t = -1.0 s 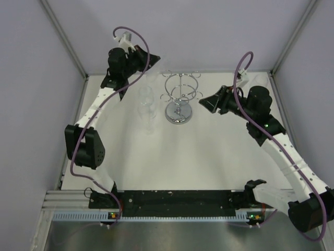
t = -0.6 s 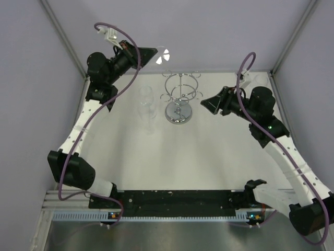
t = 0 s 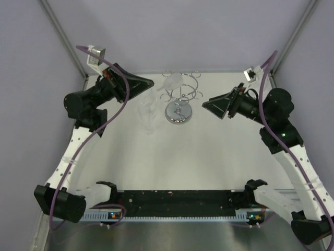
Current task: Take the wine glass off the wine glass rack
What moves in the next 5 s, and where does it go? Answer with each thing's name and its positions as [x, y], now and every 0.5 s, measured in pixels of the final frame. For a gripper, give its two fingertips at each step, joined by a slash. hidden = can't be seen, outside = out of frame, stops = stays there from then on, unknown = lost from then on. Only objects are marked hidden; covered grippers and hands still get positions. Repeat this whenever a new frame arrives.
clear fluted wine glass: [165, 86] [169, 104] [167, 110] [168, 111] [168, 111] [172, 110] [179, 107] [193, 101] [217, 90] [227, 85] [221, 90]
robot's left gripper: [152, 81]/[152, 81] [143, 100]/[143, 100] [137, 106]/[137, 106] [135, 106]/[135, 106] [135, 106]/[135, 106] [134, 105]/[134, 105] [147, 99]/[142, 101] [151, 97]/[148, 98] [159, 98]/[157, 99] [162, 109]/[164, 108] [151, 116]/[157, 116]
robot's right gripper: [203, 103]/[210, 99] [206, 106]/[208, 101] [204, 106]/[202, 102] [198, 107]/[193, 103] [194, 108]/[189, 105] [195, 107]/[193, 106] [207, 113]/[207, 113] [207, 105]/[207, 105] [226, 95]/[226, 95] [226, 85]/[227, 85] [223, 92]/[224, 92]

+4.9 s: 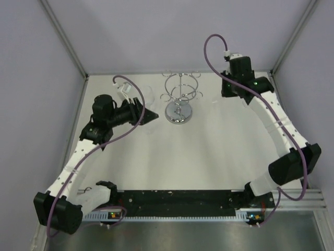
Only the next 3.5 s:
clear fluted wine glass: [222, 89] [216, 96] [213, 100] stops
robot's left gripper: [153, 115]/[158, 115] [147, 119]/[154, 119] [147, 120]/[153, 120] [147, 120]/[153, 120] [147, 120]/[153, 120] [142, 119]/[151, 120] [125, 109]/[142, 110] [114, 108]/[133, 107]
robot's right gripper: [224, 92]/[224, 92] [216, 95]/[217, 95] [215, 98]/[216, 98] [213, 99]/[217, 98] [210, 94]/[216, 93] [210, 78]/[224, 77] [208, 82]/[228, 81] [218, 84]/[239, 85]

